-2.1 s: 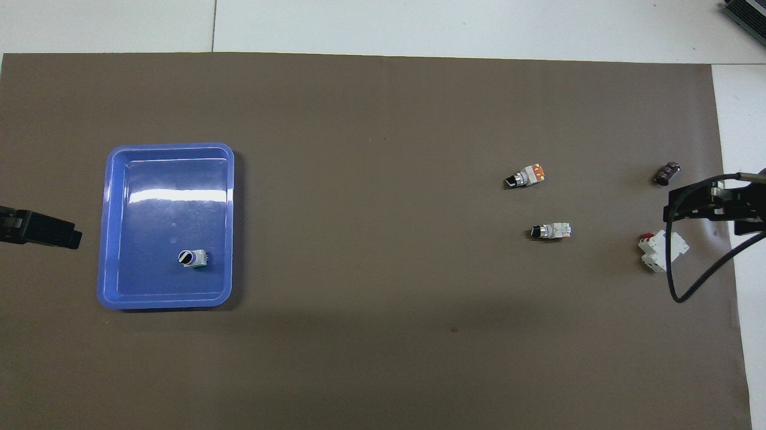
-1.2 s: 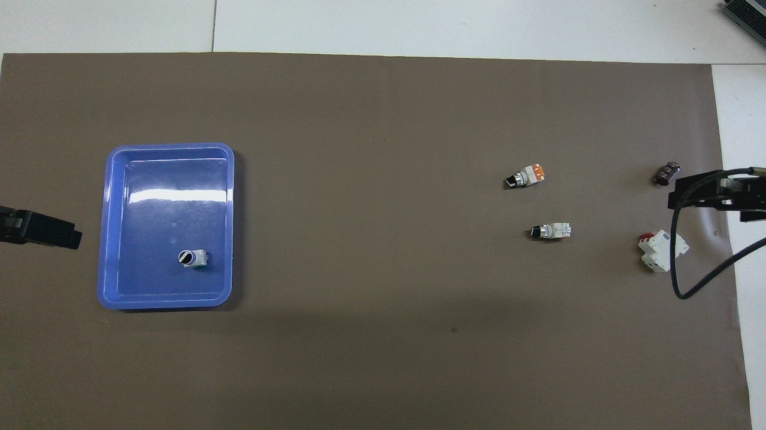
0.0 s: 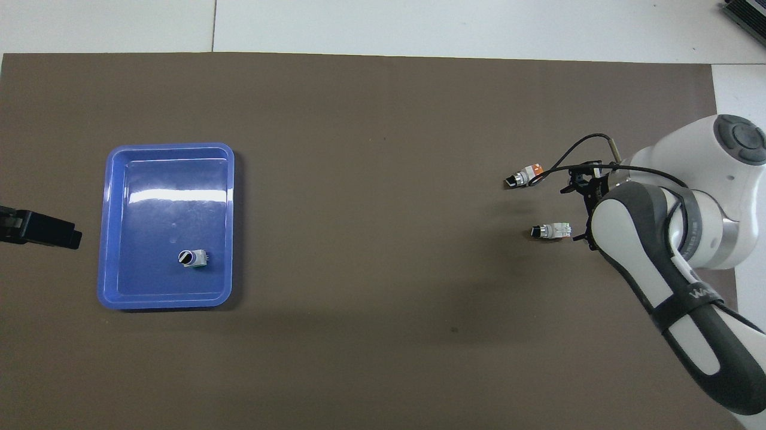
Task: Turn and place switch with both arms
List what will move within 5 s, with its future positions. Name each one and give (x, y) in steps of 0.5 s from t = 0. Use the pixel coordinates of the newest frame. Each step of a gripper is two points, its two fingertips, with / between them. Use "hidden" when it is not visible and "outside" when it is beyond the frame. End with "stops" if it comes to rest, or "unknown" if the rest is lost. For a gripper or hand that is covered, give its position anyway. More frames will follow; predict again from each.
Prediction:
white rotary switch with black knob: (551, 231) (551, 231) (551, 231) (551, 230) (546, 220) (492, 223) (409, 229) (309, 219) (277, 197) (267, 193) (257, 202)
robot's left gripper: (71, 239)/(2, 231) (71, 239)/(2, 231) (71, 239)/(2, 231) (71, 239)/(2, 231) (71, 239)/(2, 231) (71, 239)/(2, 231) (71, 239)/(2, 231) (74, 253)/(4, 245) (102, 254)/(36, 256) (152, 214)/(112, 250) (161, 171)/(155, 219)
robot's right gripper: (574, 235)/(562, 192) (554, 251)/(547, 211) (560, 254)/(553, 215) (554, 242)/(551, 224) (547, 229)/(545, 214) (505, 237)/(502, 217) (410, 243)/(407, 221) (308, 233)/(312, 209) (280, 213)/(285, 190) (275, 204)/(280, 180) (263, 216)/(267, 193)

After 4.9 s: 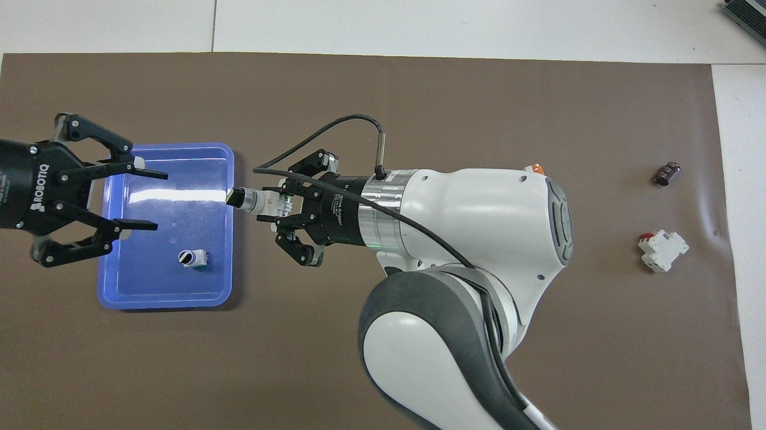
robot's left gripper: (160, 176)/(150, 222) (161, 126)/(175, 169) (184, 141)/(202, 175) (220, 170)/(236, 206) (230, 181)/(243, 214) (237, 186)/(246, 208) (238, 186)/(244, 204) (245, 182)/(250, 200) (249, 183)/(252, 197) stops

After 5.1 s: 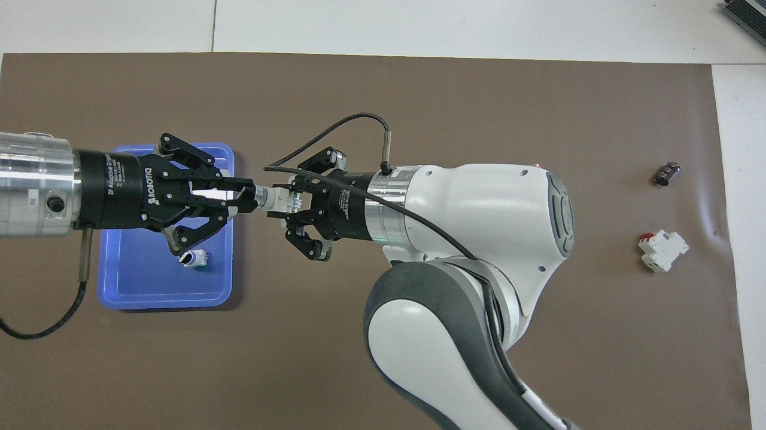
white rotary switch with black knob: (270, 198) (270, 198) (270, 198) (273, 200) (277, 204) (279, 209) (279, 209) (280, 206) (280, 205) (279, 207) (260, 214)
robot's left gripper: (248, 186)/(252, 203) (246, 187)/(250, 206) (246, 190)/(249, 204) (248, 188)/(249, 203) (254, 197)/(250, 210) (261, 208)/(256, 213) (260, 209)/(255, 212) (260, 206)/(255, 208) (260, 206)/(255, 207) (259, 207)/(254, 206) (252, 217)/(247, 216)
robot's right gripper: (273, 213)/(277, 190) (273, 213)/(277, 190) (274, 212)/(278, 190) (275, 212)/(279, 189) (278, 221)/(282, 198) (282, 224)/(285, 201) (282, 223)/(286, 200) (283, 220)/(286, 197) (283, 219)/(286, 197) (283, 219)/(286, 196) (304, 244)/(307, 174)

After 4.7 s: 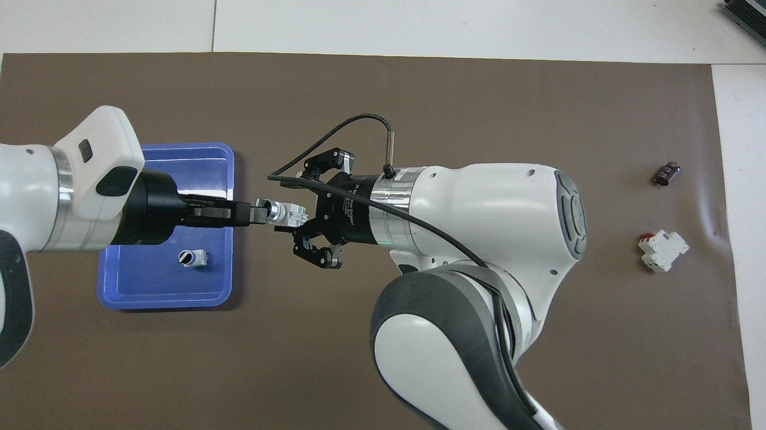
white rotary switch with black knob: (280, 214) (246, 215) (186, 200) (172, 207) (145, 225) (146, 240) (147, 253) stops
robot's left gripper: (262, 213)/(257, 213) (233, 215)/(227, 214) (171, 200)/(165, 199) (160, 204)/(154, 203) (126, 230)/(121, 230) (135, 249)/(119, 250) (134, 227)/(83, 224) (118, 192)/(54, 183) (94, 181)/(25, 171) (100, 186)/(30, 182) (92, 188)/(23, 186)
robot's right gripper: (280, 224)/(285, 188) (355, 252)/(347, 181) (498, 242)/(456, 193) (654, 193)/(593, 177) (670, 188)/(607, 175) (677, 188)/(614, 176) (712, 192)/(648, 182) (713, 192)/(648, 184) (709, 193)/(644, 185) (702, 197)/(636, 192) (704, 208)/(639, 201)

